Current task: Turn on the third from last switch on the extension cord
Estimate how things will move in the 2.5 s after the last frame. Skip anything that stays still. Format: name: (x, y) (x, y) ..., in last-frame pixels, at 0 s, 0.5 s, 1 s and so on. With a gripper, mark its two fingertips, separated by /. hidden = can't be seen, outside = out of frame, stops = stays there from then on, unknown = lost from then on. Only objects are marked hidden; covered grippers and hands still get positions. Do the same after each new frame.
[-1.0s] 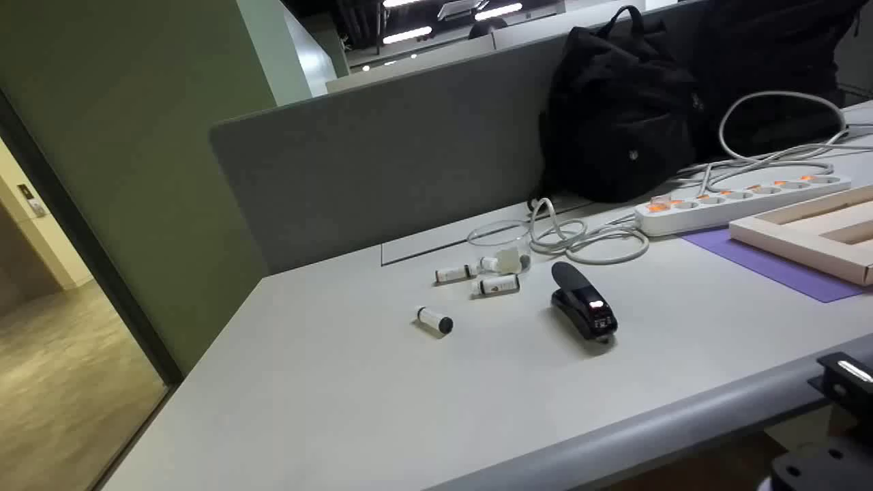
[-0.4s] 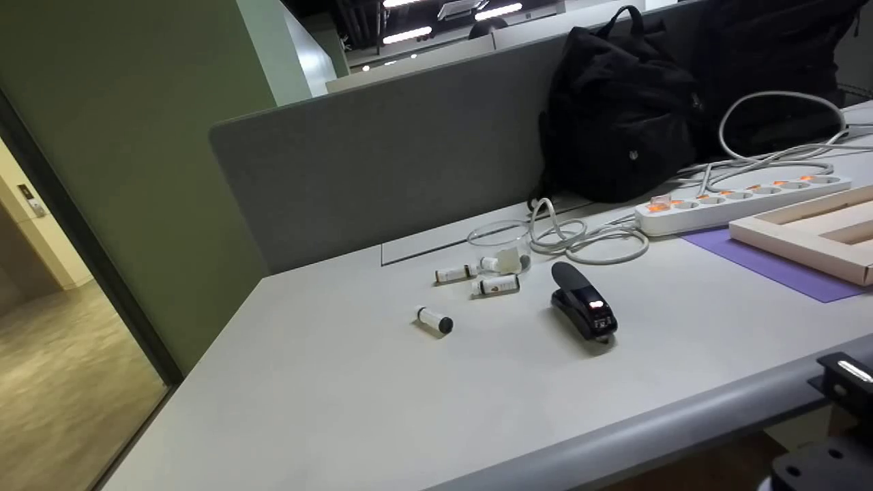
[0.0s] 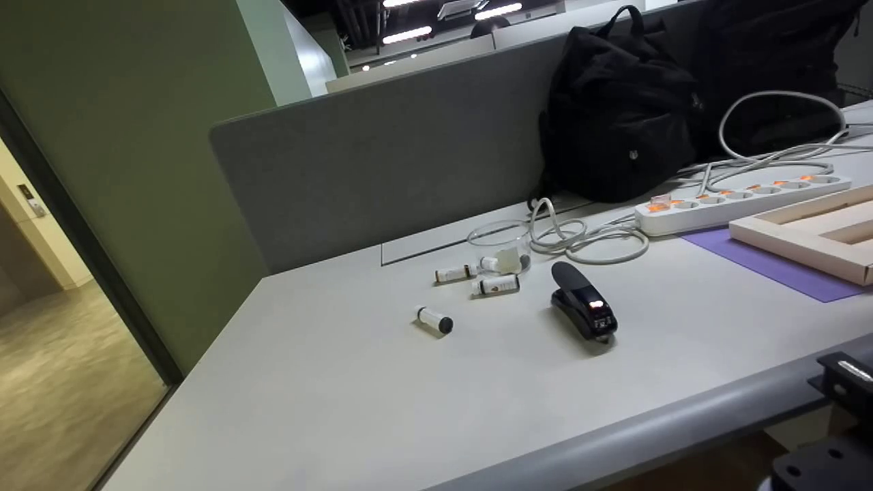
black robot gripper: outside (757, 88)/(765, 88) (754, 140)/(762, 140) (767, 167)/(775, 167) (761, 179)/(769, 179) (754, 184)/(762, 184)

